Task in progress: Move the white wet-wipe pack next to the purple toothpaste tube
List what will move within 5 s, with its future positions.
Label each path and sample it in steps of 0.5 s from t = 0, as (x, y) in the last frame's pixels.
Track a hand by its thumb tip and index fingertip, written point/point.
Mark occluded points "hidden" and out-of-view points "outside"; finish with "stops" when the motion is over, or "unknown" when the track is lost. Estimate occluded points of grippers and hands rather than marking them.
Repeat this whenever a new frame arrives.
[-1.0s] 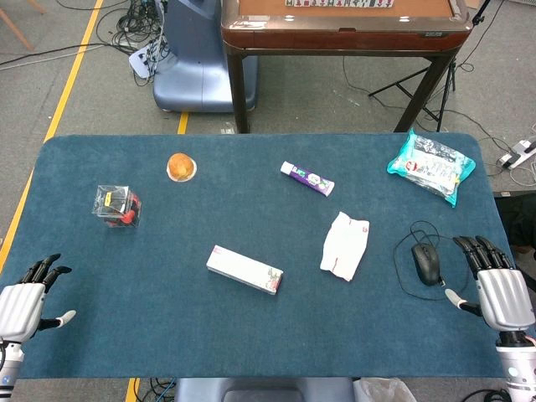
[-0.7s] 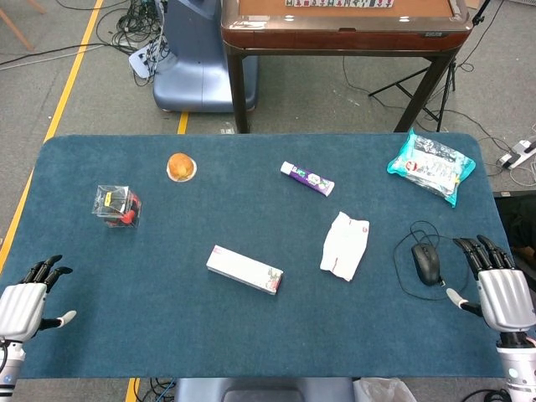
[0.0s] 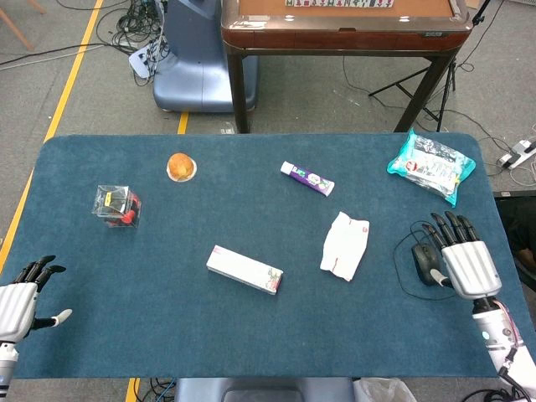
white wet-wipe pack: (345, 245) (345, 245) (345, 245) (345, 245) (338, 243) (323, 236) (307, 229) (295, 223) (287, 219) (282, 217) (281, 217)
left robot hand: (71, 311)/(65, 269) (68, 309)/(59, 267) (67, 309)/(58, 267) (65, 309)/(54, 266) (62, 307)/(50, 265) (56, 303)/(42, 265) (43, 300)/(26, 263) (28, 298)/(8, 262) (29, 302)/(12, 272) (36, 303)/(21, 274) (48, 305)/(34, 276)
right robot hand: (432, 271)/(423, 224) (405, 250)/(385, 204) (374, 237)/(354, 205) (358, 236)/(340, 211) (345, 232)/(327, 209) (328, 227)/(311, 202) (310, 223)/(293, 199) (297, 219)/(280, 194) (290, 214)/(273, 187) (286, 210)/(269, 183) (300, 208)/(280, 176)

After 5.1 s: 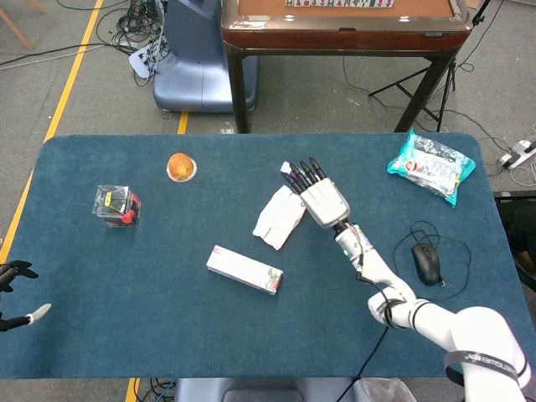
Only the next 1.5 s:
left robot hand: (50, 305)/(38, 276) (63, 305)/(53, 276) (70, 309)/(62, 280) (75, 305)/(66, 276)
right robot hand: (305, 208)/(284, 174) (398, 232)/(384, 178) (451, 268)/(456, 210) (480, 277)/(498, 220)

